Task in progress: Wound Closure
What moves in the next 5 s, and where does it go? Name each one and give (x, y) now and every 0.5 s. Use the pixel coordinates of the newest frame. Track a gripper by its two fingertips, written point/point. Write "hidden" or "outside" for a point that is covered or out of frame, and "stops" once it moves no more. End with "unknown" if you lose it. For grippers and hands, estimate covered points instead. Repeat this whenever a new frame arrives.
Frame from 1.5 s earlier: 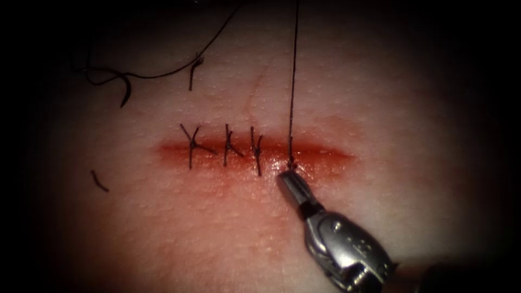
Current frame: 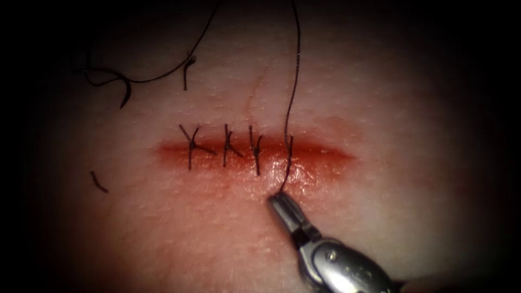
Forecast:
black suture thread: (205, 62) (208, 84) (211, 107) (211, 130) (220, 136) (219, 135) (215, 134) (211, 133) (208, 135) (197, 144) (175, 174)
short black thread scrap: (187, 72) (151, 106) (115, 140) hidden hidden (116, 164) (117, 164) (118, 164) (117, 164) (116, 164) hidden
left gripper: outside outside outside (243, 112)/(243, 119) (273, 129)/(273, 137) (279, 121)/(279, 128) (280, 118)/(280, 124) (279, 116)/(279, 123) (275, 120)/(275, 126) (268, 136)/(268, 143) (257, 192)/(257, 198)
right gripper: (272, 198)/(282, 193) (270, 173)/(278, 168) (269, 149)/(274, 143) (268, 121)/(271, 114) (255, 99)/(256, 91) (263, 138)/(260, 131) (258, 163)/(271, 176) (255, 181)/(283, 212) (268, 195)/(295, 220) (278, 191)/(295, 207) (284, 174)/(289, 180)

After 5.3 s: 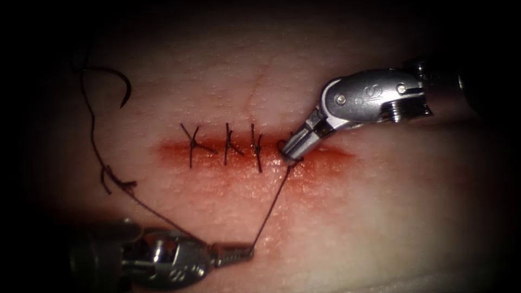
black suture thread: (167, 203) (163, 213) (155, 211) (154, 210) (166, 205) (174, 176) (179, 143) (183, 121) (175, 150) (172, 172) (175, 178)
curved suture needle: (116, 79) (115, 86) (120, 94) (123, 95) (122, 94) (121, 94) (121, 94) (121, 94) hidden hidden (121, 94)
left gripper: (253, 248)/(253, 255) outside outside outside outside outside outside (281, 96)/(278, 105) (275, 127)/(273, 134) (275, 154)/(272, 161) (282, 172)/(280, 180)
right gripper: (282, 155)/(288, 162) (287, 137)/(291, 142) (282, 127)/(287, 134) (282, 121)/(287, 127) (282, 99)/(296, 140) (274, 111)/(285, 148) (264, 134)/(269, 155) (254, 150)/(254, 157) (244, 144)/(247, 142) (249, 132)/(256, 125) (271, 115)/(287, 108)

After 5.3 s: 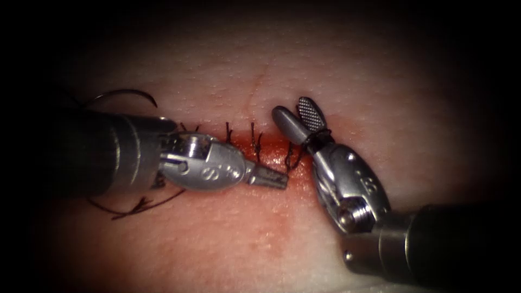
black suture thread: (177, 179) (181, 179) (179, 179) (179, 179) (178, 162) (188, 119) (202, 90) (210, 80) (210, 80) (202, 77) (191, 74)
tiny black suture tail: (298, 112) (298, 112) (298, 112) hidden hidden hidden hidden hidden hidden hidden (289, 170)
left gripper: (287, 178)/(285, 186) (292, 177)/(290, 185) (288, 177)/(286, 185) (287, 181)/(285, 188) (284, 145)/(282, 153) (292, 69)/(289, 76) (302, 22)/(300, 28) (305, 0)/(304, 5) (304, 0)/(302, 3) outside outside
right gripper: (276, 109)/(304, 98) (276, 112)/(313, 98) (265, 116)/(300, 103) (281, 107)/(288, 103) (288, 119)/(296, 115) (286, 139)/(294, 133) (281, 156)/(291, 150) (278, 173)/(288, 168) (282, 173)/(292, 168) (282, 161)/(300, 147) (280, 147)/(309, 122)

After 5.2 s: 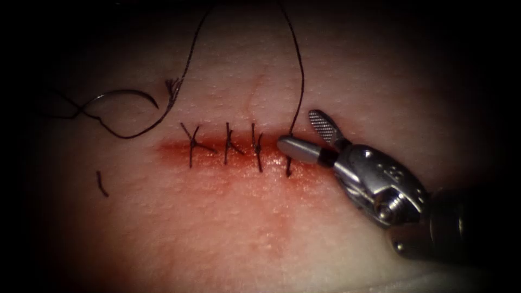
black suture thread: (187, 73) (186, 70) (186, 68) (198, 62) (212, 88) (151, 184) (116, 222) (105, 220) (107, 207) (113, 205) (115, 215)
left gripper: outside outside outside outside (282, 32)/(282, 42) (247, 182)/(245, 193) (248, 235)/(240, 278) (199, 207)/(170, 292) (194, 166)/(168, 265) (211, 152)/(197, 249) (201, 176)/(192, 266)
right gripper: (279, 142)/(313, 112) (255, 133)/(289, 104) (238, 125)/(271, 98) (242, 119)/(269, 97) (278, 129)/(310, 101) (354, 125)/(375, 95) (362, 124)/(384, 86) (351, 136)/(373, 94) (344, 142)/(366, 99) (334, 147)/(355, 103) (322, 153)/(342, 108)

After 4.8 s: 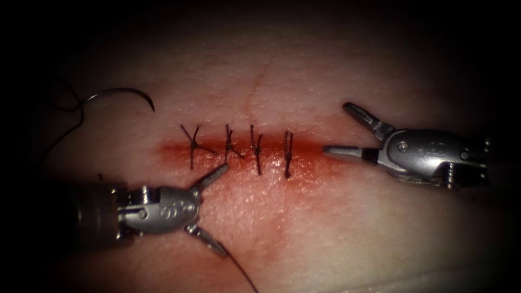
left gripper: (227, 167)/(225, 255) (193, 168)/(183, 264) (221, 141)/(218, 240) (295, 145)/(298, 204) (294, 155)/(296, 192) (288, 160)/(288, 171) (283, 159)/(283, 166) (284, 160)/(284, 168) (281, 161)/(281, 168) (282, 163)/(282, 170) (245, 193)/(245, 201)
right gripper: (324, 150)/(344, 106) (321, 158)/(340, 112) (323, 165)/(341, 118) (331, 170)/(349, 122) (330, 171)/(348, 123) (328, 184)/(340, 134) (291, 186)/(300, 136) (261, 180)/(270, 131) (243, 179)/(249, 129) (235, 177)/(241, 128) (275, 175)/(283, 126)

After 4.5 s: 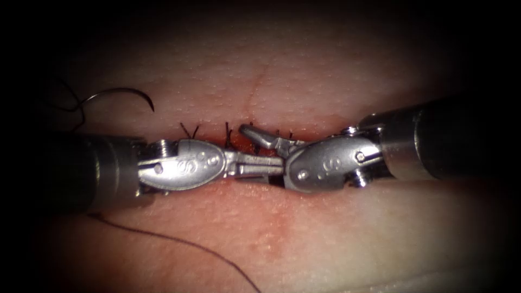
tiny black suture tail: hidden hidden hidden hidden hidden (99, 251) (82, 200) (65, 159) (62, 186) hidden hidden
left gripper: (282, 163)/(282, 170) (245, 193)/(245, 201) (208, 224)/(207, 231) (167, 262)/(166, 270) (133, 266)/(124, 284) (95, 246)/(73, 292) (65, 198)/(50, 288) (46, 160)/(37, 278) (47, 188)/(31, 282) outside outside
right gripper: (235, 177)/(241, 128) (275, 175)/(283, 126) (314, 173)/(325, 124) (340, 171)/(353, 121) (339, 170)/(353, 119) (341, 173)/(355, 122) (339, 175)/(353, 124) (335, 177)/(349, 126) (330, 179)/(344, 129) (328, 181)/(343, 131) (326, 182)/(340, 132)

